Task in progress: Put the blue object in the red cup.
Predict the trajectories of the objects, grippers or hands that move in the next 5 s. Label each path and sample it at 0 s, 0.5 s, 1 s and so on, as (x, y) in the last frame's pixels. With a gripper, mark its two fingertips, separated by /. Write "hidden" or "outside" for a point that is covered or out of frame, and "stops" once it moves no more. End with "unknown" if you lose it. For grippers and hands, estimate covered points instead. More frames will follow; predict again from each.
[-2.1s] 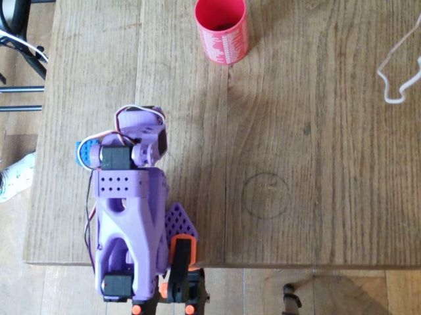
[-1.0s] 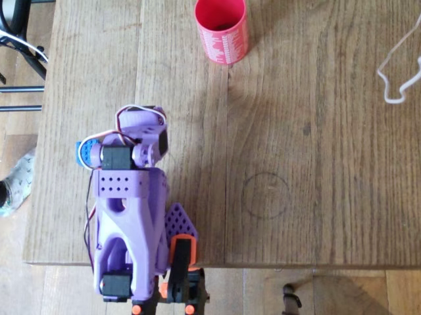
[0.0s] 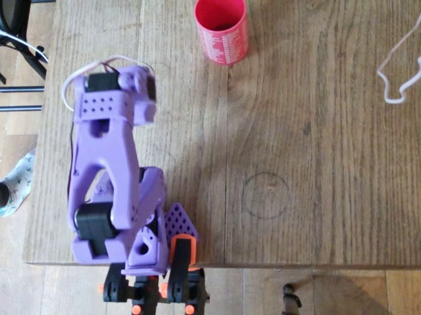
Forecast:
purple robot gripper: (142, 116)/(142, 122) (112, 109)/(111, 116) (80, 117)/(78, 123) (81, 119)/(79, 125) (84, 124)/(81, 131) (77, 133)/(74, 140) (81, 126)/(75, 143) (92, 105)/(77, 144) (98, 117)/(82, 158) (96, 132)/(84, 164) (89, 139)/(85, 162)

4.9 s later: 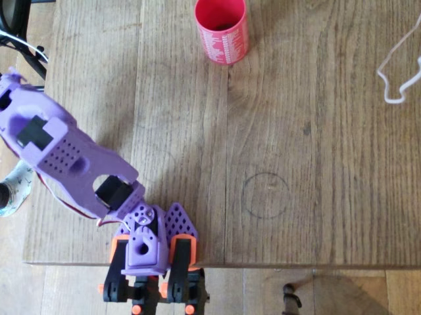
blue toy brick: hidden (89, 134) (90, 53) hidden hidden hidden hidden (222, 16) (226, 26) stops
purple robot gripper: (89, 142)/(85, 164) (91, 123)/(87, 146) (94, 39)/(91, 66) outside outside outside (210, 0)/(205, 16) (217, 0)/(209, 23) (219, 0)/(210, 23) outside (147, 68)/(149, 73)

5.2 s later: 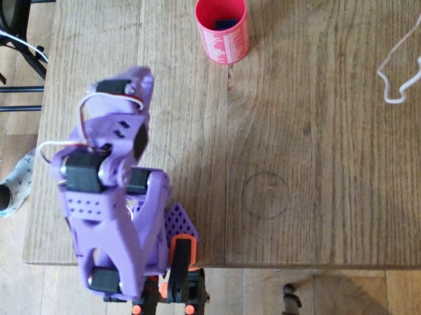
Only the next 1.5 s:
purple robot gripper: (147, 68)/(149, 73) (162, 130)/(162, 136) (171, 141)/(170, 147) (171, 141)/(170, 147)

